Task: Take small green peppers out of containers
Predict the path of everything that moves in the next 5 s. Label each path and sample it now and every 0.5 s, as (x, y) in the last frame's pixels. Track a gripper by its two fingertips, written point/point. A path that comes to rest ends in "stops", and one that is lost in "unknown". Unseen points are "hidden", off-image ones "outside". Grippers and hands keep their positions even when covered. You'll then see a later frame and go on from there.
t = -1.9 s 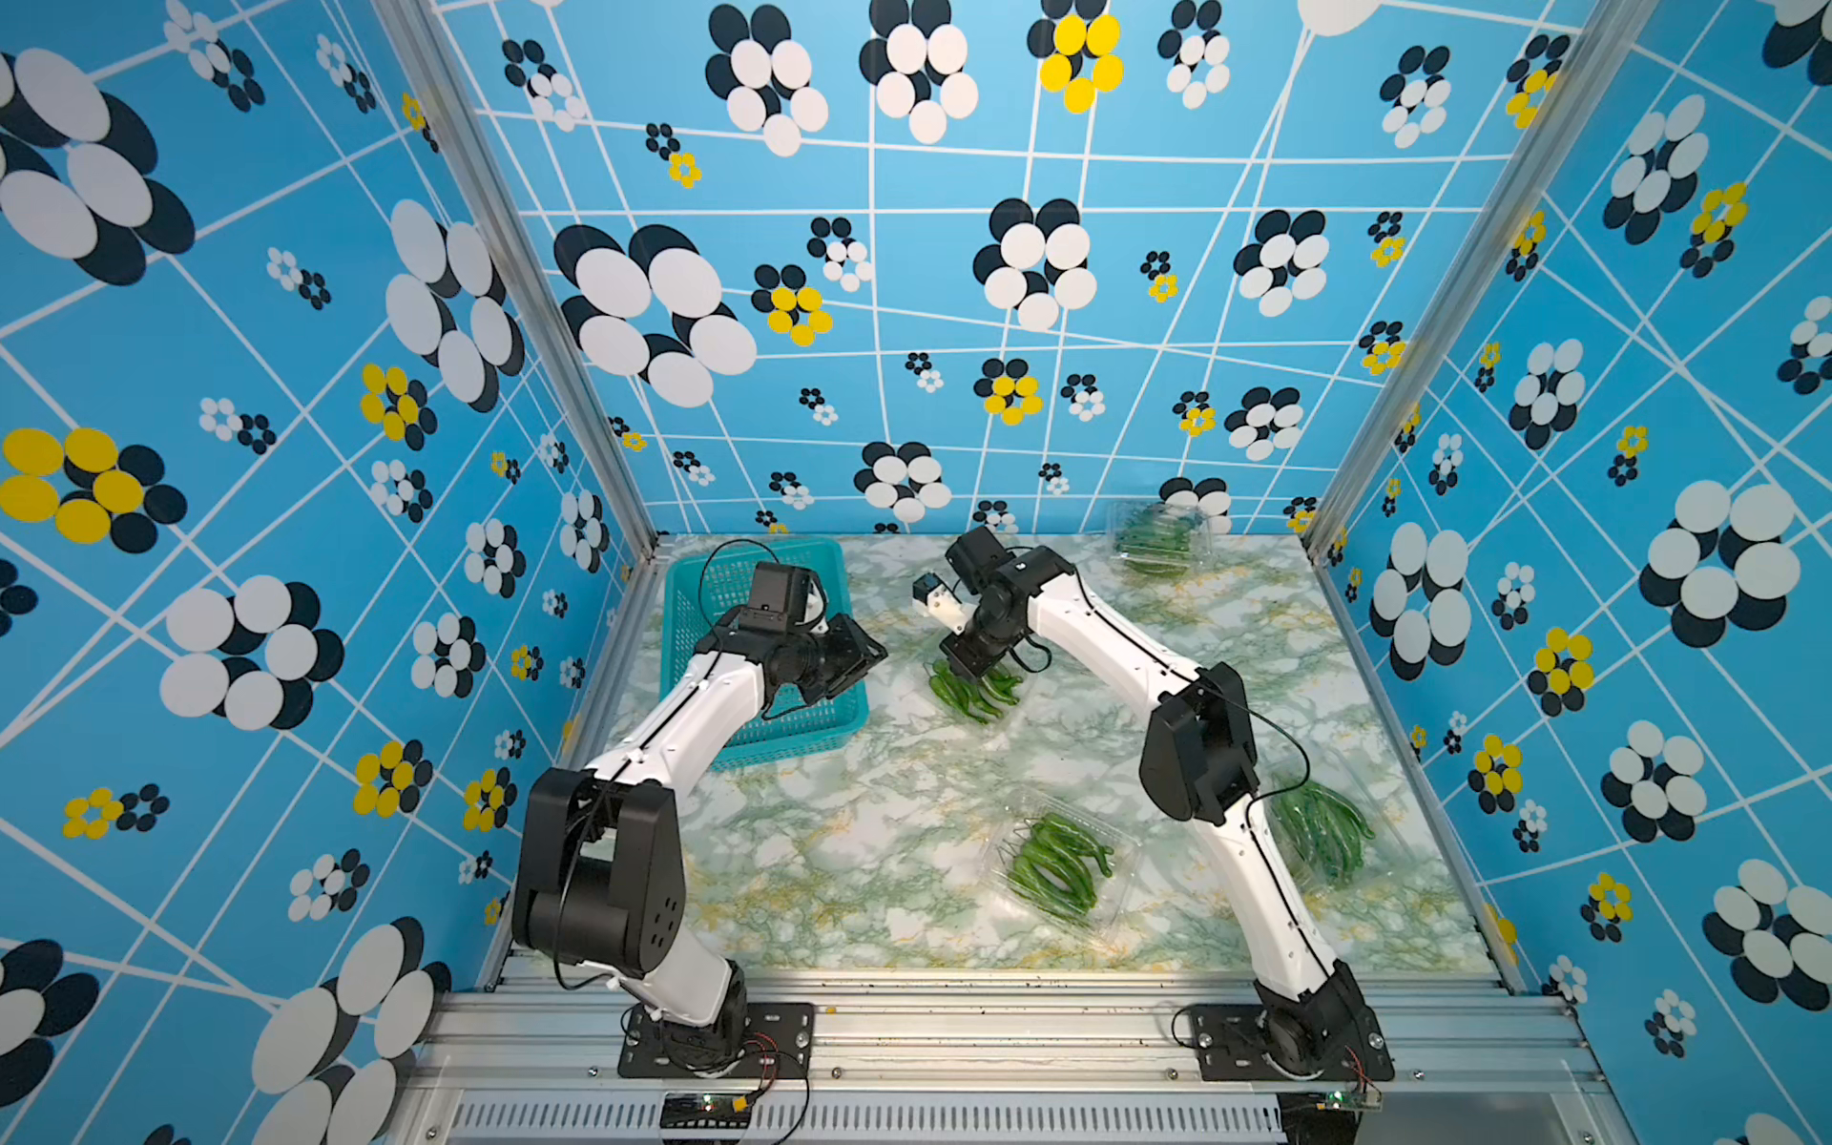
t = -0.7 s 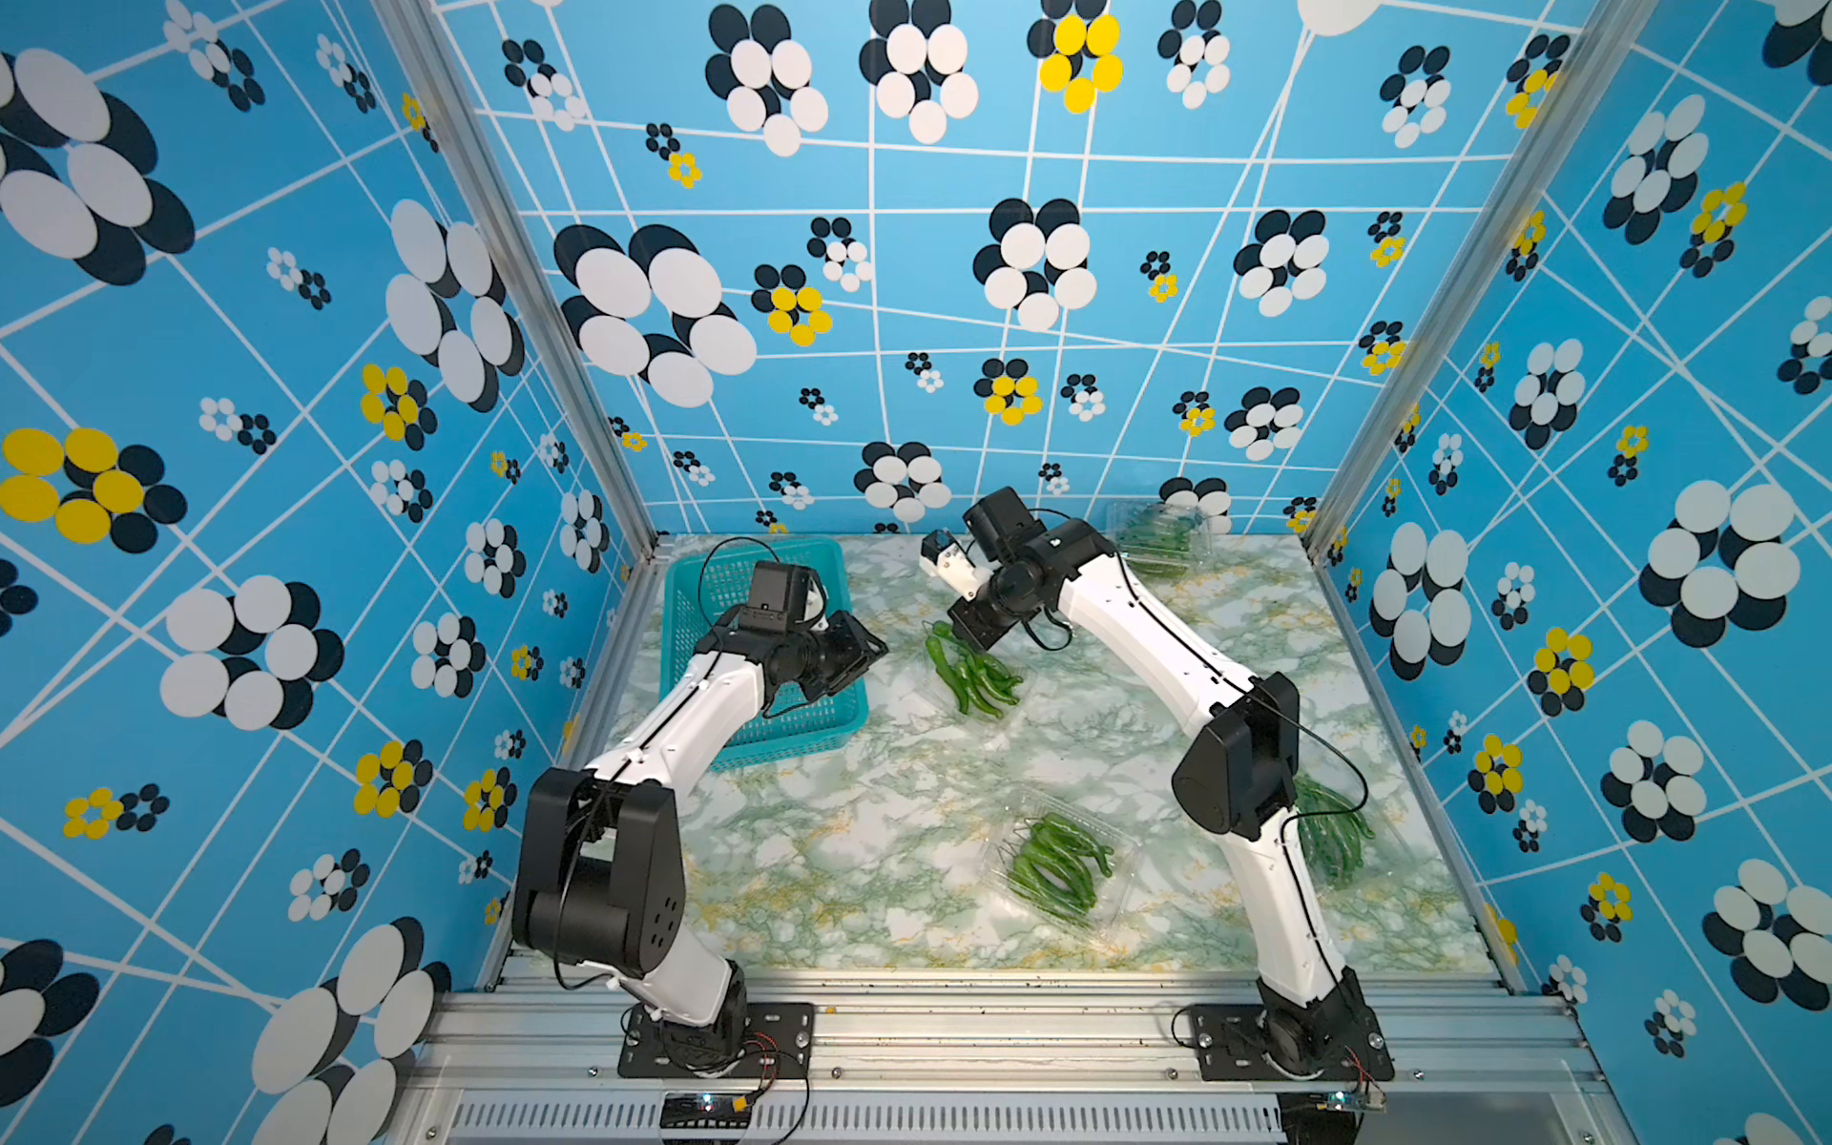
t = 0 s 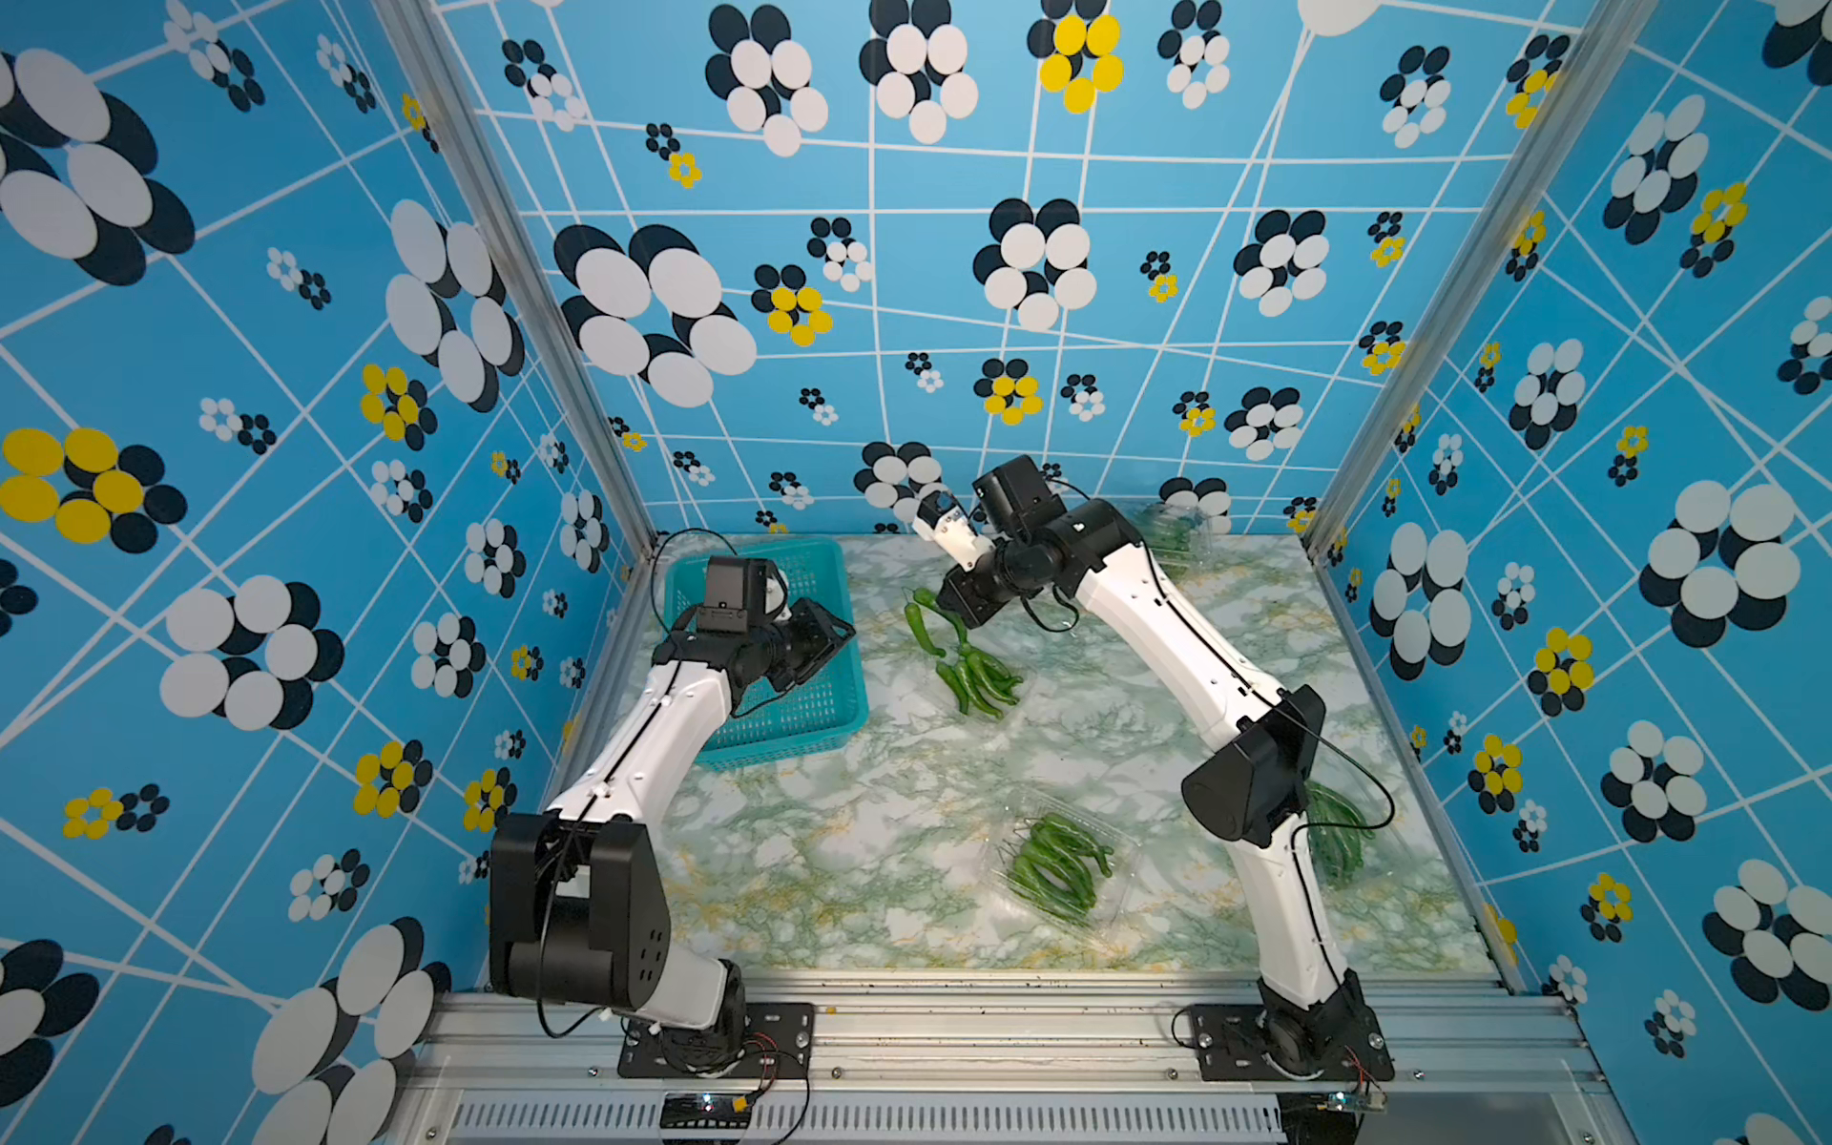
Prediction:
small green pepper: (919, 627) (847, 667) (776, 707) (773, 704) hidden hidden hidden hidden hidden hidden hidden
small green pepper: (939, 610) (873, 653) (807, 696) (796, 687) hidden hidden hidden hidden hidden hidden hidden
robot's left gripper: (836, 648)/(853, 631) (742, 687)/(759, 663) (734, 712)/(751, 686) (740, 722)/(758, 696) (823, 708)/(848, 687) (966, 669)/(993, 657) (977, 675)/(1003, 664) (974, 683)/(999, 672) (978, 682)/(999, 673) (986, 680)/(992, 677) (974, 647)/(980, 645)
robot's right gripper: (940, 604)/(943, 602) (856, 598)/(858, 596) (801, 683)/(803, 681) (794, 673)/(818, 649) (860, 620)/(888, 600) (1024, 605)/(1058, 596) (1050, 610)/(1084, 604) (1048, 611)/(1080, 605) (1046, 611)/(1079, 606) (1046, 612)/(1078, 607) (1040, 581)/(1073, 577)

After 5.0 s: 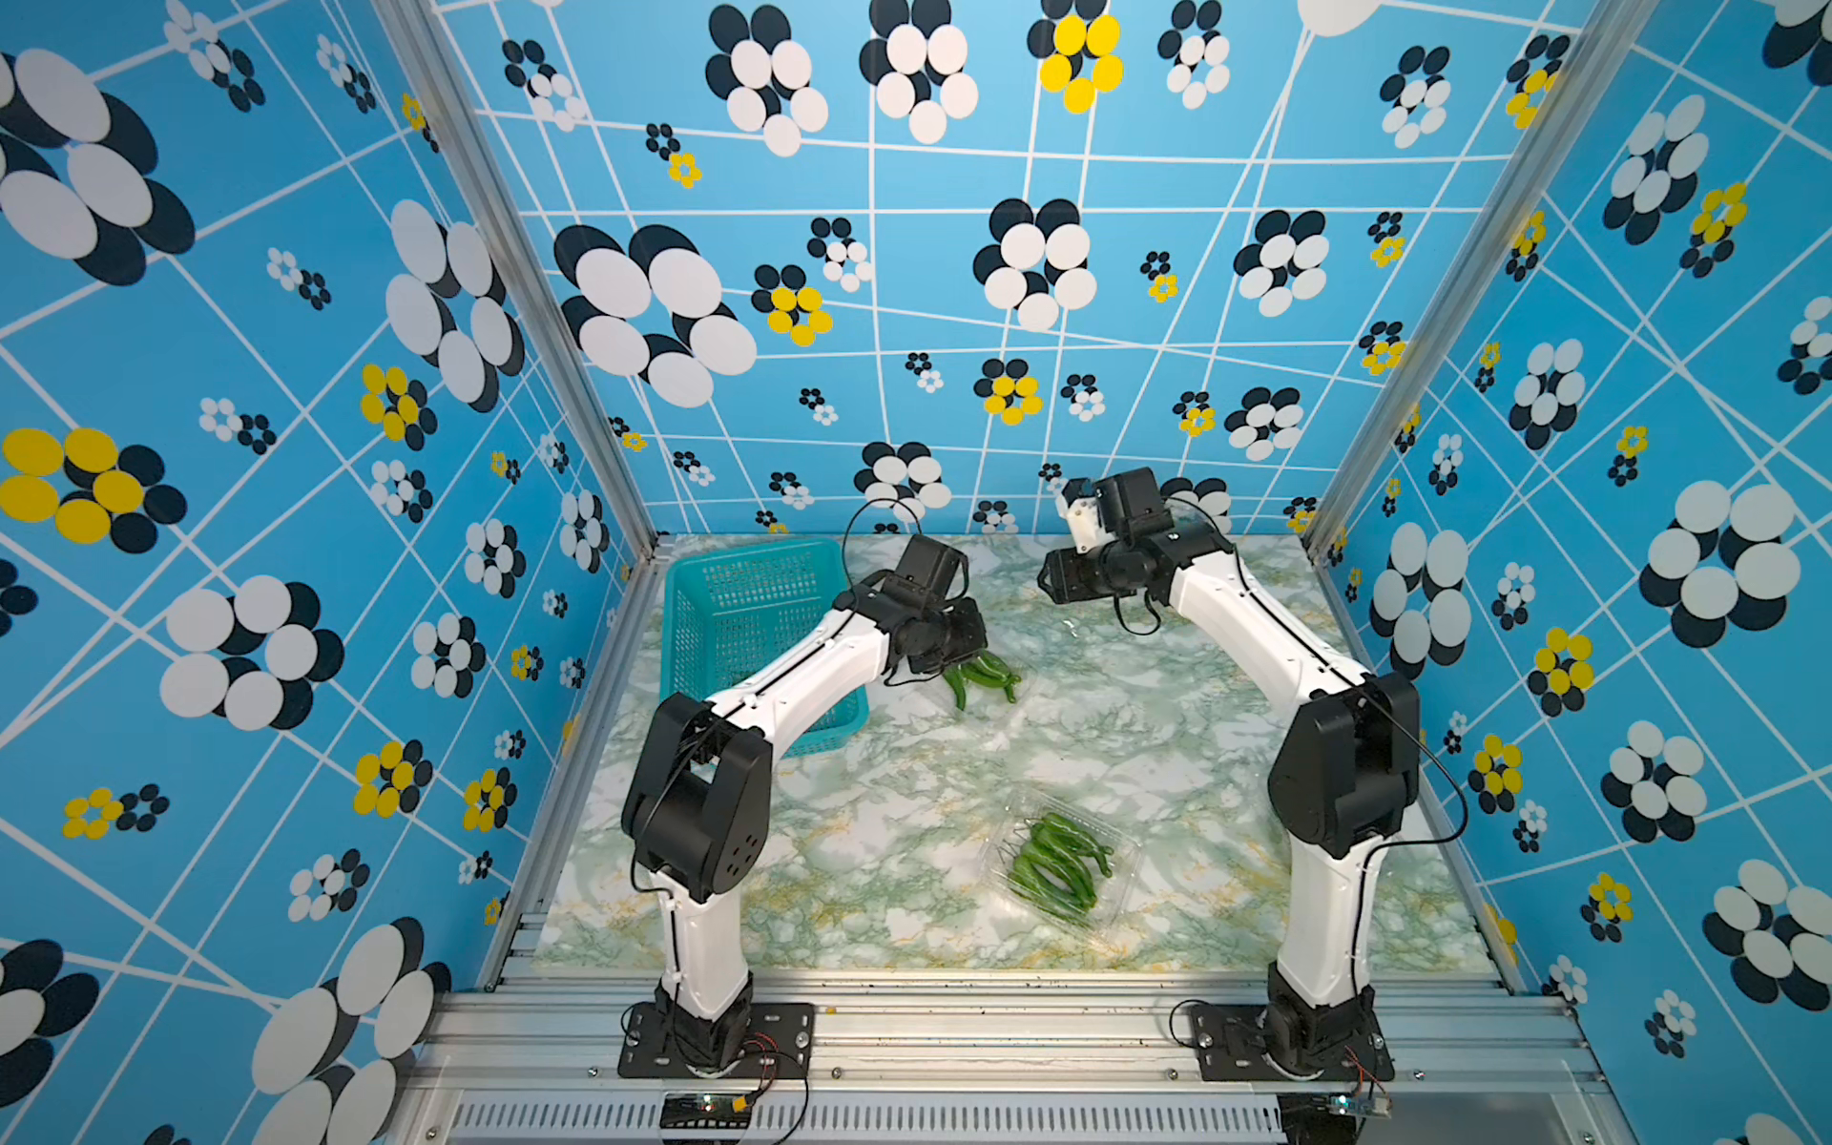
small green pepper: (967, 664) (839, 635) (824, 657) (813, 673) (813, 669) hidden hidden hidden hidden hidden hidden
robot's left gripper: (974, 647)/(980, 645) (827, 623)/(834, 618) (797, 671)/(803, 664) (798, 668)/(812, 650) (821, 633)/(844, 613) (955, 671)/(980, 655) (972, 660)/(992, 641) (977, 659)/(995, 642) stops
robot's right gripper: (1040, 581)/(1073, 577) (1023, 582)/(1053, 578) (981, 609)/(1011, 602) (982, 636)/(1010, 628) (1014, 639)/(1045, 631) (1074, 633)/(1107, 632) (1063, 627)/(1095, 627) stops

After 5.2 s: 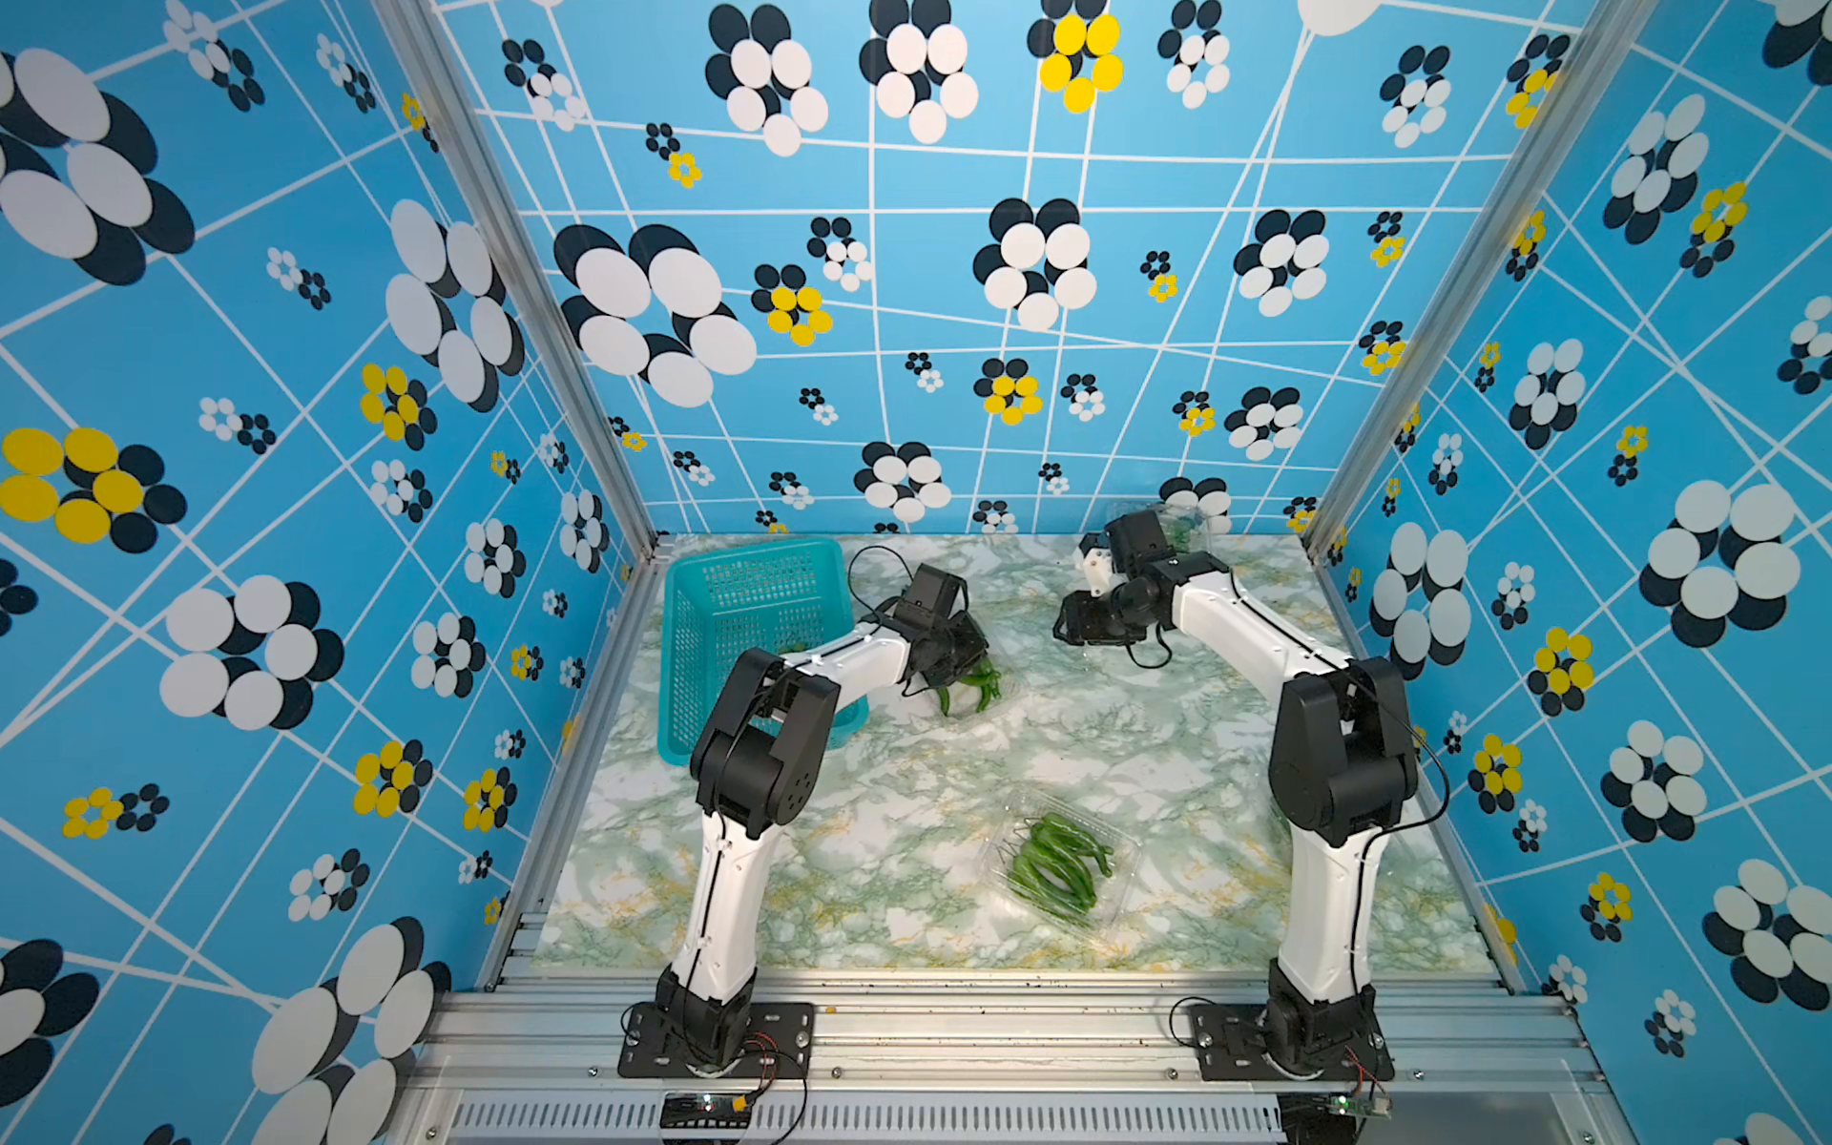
small green pepper: (988, 676) (983, 663) (980, 648) (885, 642) (764, 644) (760, 660) (773, 669) (786, 678) hidden hidden hidden
robot's left gripper: (978, 658)/(985, 652) (967, 648)/(974, 642) (971, 629)/(979, 624) (904, 567)/(912, 561) (755, 615)/(761, 607) (746, 675)/(752, 667) (733, 686)/(755, 660) (875, 647)/(905, 629) (963, 669)/(992, 653) (957, 684)/(983, 663) (949, 698)/(973, 675)
robot's right gripper: (1055, 633)/(1084, 633) (1053, 625)/(1082, 625) (1043, 626)/(1072, 626) (1006, 616)/(1035, 613) (961, 638)/(991, 631) (962, 646)/(992, 639) (965, 654)/(996, 646) (991, 653)/(1022, 645) (1031, 647)/(1061, 641) stops

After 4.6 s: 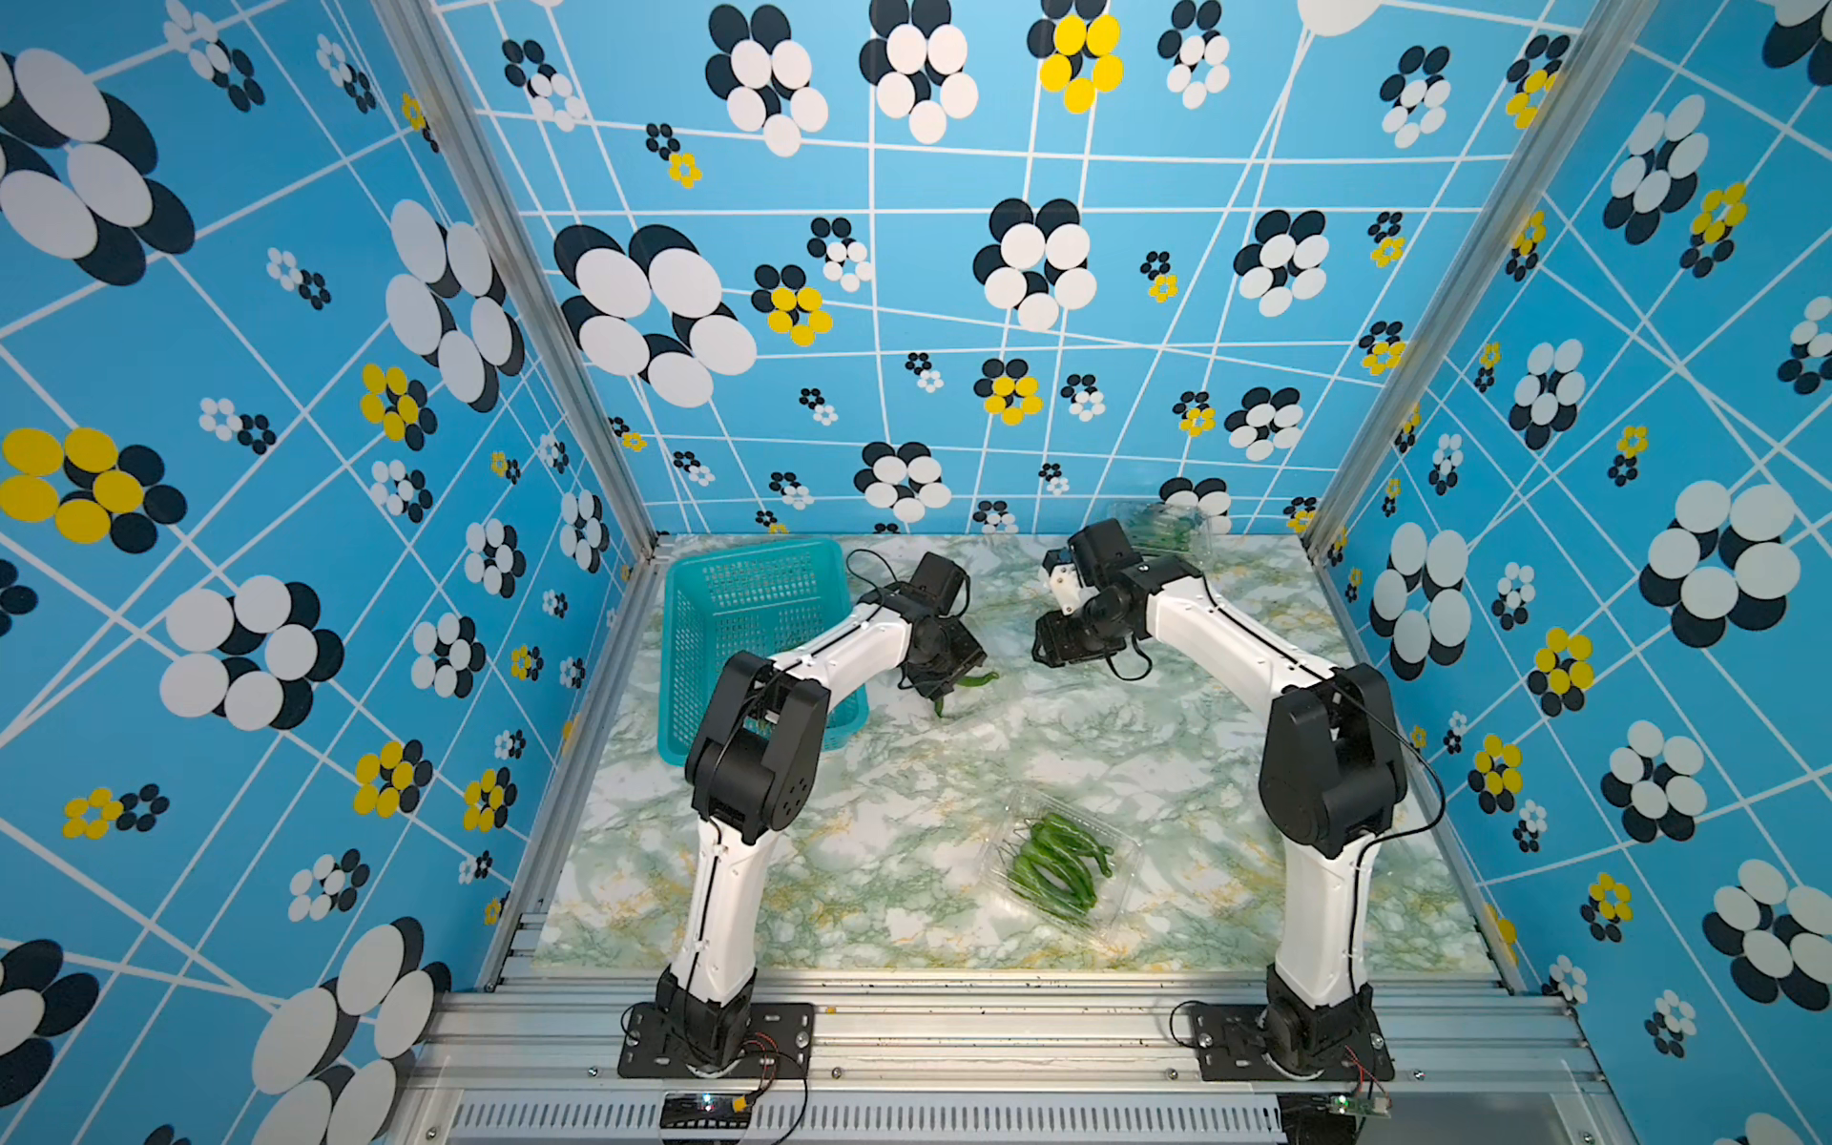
small green pepper: (933, 687) (930, 686) (927, 684) (927, 684) (922, 687) (908, 659) (876, 629) (787, 671) (716, 705) stops
small green pepper: (967, 678) (963, 678) (959, 678) (956, 684) (950, 690) (940, 659) (907, 632) (820, 667) (751, 696) stops
robot's left gripper: (954, 686)/(979, 664) (950, 694)/(974, 670) (950, 688)/(969, 671) (954, 687)/(961, 681) (947, 688)/(953, 684) (941, 661)/(947, 657) (895, 610)/(901, 606) (753, 666)/(758, 661) (751, 698)/(756, 693) (739, 718)/(761, 696) (729, 687)/(756, 662)
robot's right gripper: (1035, 656)/(1065, 650) (1030, 655)/(1059, 650) (1029, 657)/(1058, 652) (1029, 656)/(1058, 652) (1029, 656)/(1058, 652) (1032, 646)/(1062, 643) (1009, 618)/(1039, 614) (919, 630)/(949, 621) (923, 642)/(953, 634) (930, 651)/(960, 642) (952, 677)/(982, 667)

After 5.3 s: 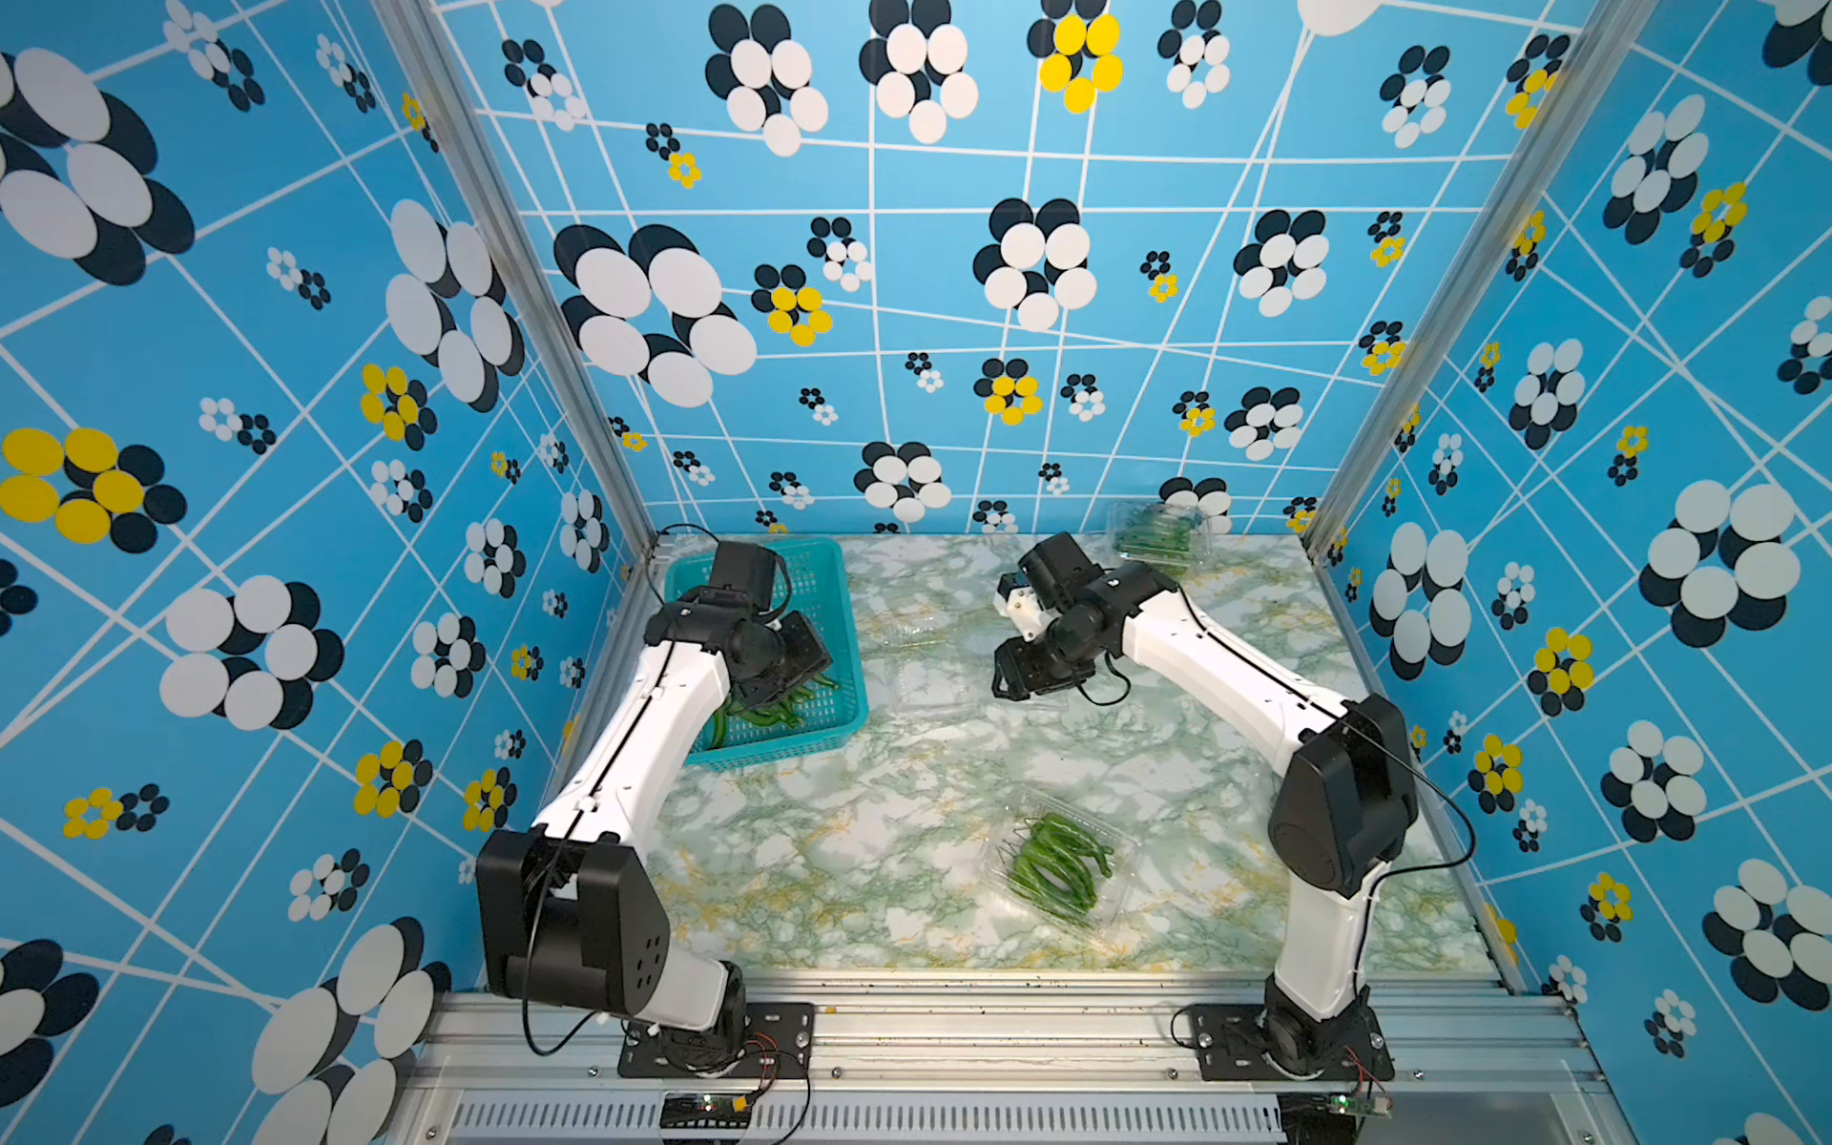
clear plastic clamshell container: (933, 690) (933, 690) (933, 690) (933, 690) (933, 690) (933, 690) (933, 682) (931, 669) (928, 657) stops
clear clamshell pack of green peppers: (1056, 864) (1056, 864) (1056, 864) (1058, 866) (1065, 871) (1065, 855) (1029, 782) (1007, 752) (995, 740) stops
robot's left gripper: (796, 681)/(826, 659) (919, 802)/(954, 781) (963, 854)/(1000, 834) (970, 878)/(1009, 858) (988, 887)/(1023, 869) (1003, 836)/(1032, 817) (980, 752)/(1004, 734) (948, 688)/(976, 668) (942, 695)/(976, 672) (928, 727)/(964, 703) (916, 727)/(943, 705)
robot's right gripper: (994, 692)/(1027, 684) (1039, 756)/(1076, 750) (1065, 809)/(1103, 802) (1074, 827)/(1113, 818) (1069, 830)/(1108, 822) (1055, 818)/(1090, 812) (1024, 756)/(1057, 752) (995, 686)/(1029, 684) stops

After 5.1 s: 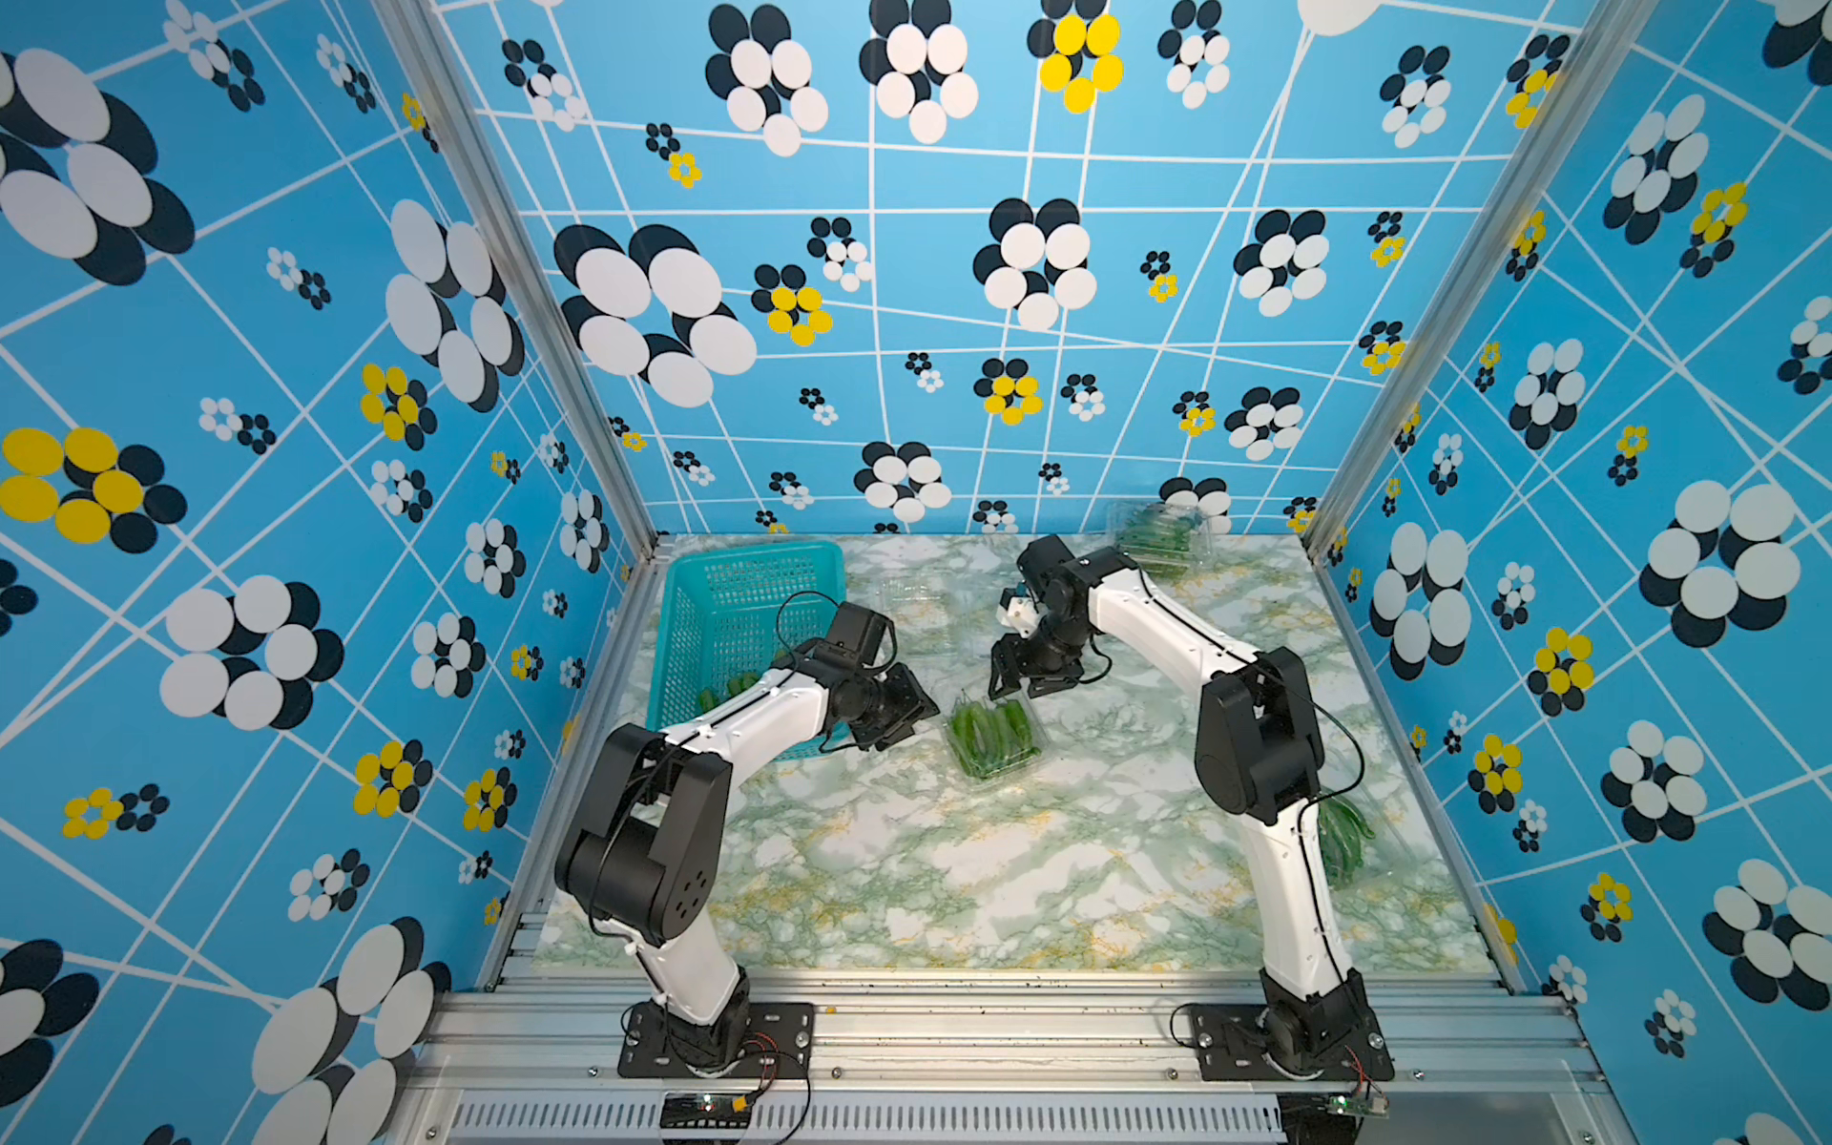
robot's left gripper: (915, 729)/(938, 710) (929, 723)/(941, 715) (947, 726)/(956, 719) (943, 727)/(954, 720) (943, 729)/(953, 722) (949, 732)/(958, 724) stops
robot's right gripper: (992, 696)/(1029, 695) (993, 693)/(1030, 692) (1000, 697)/(1036, 696) (1002, 695)/(1038, 694) (1001, 694)/(1036, 694) (1001, 694)/(1036, 694) (1003, 692)/(1036, 693) (1015, 648)/(1049, 650) (1021, 662)/(1056, 655) (985, 716)/(1018, 702) (968, 740)/(1001, 723)

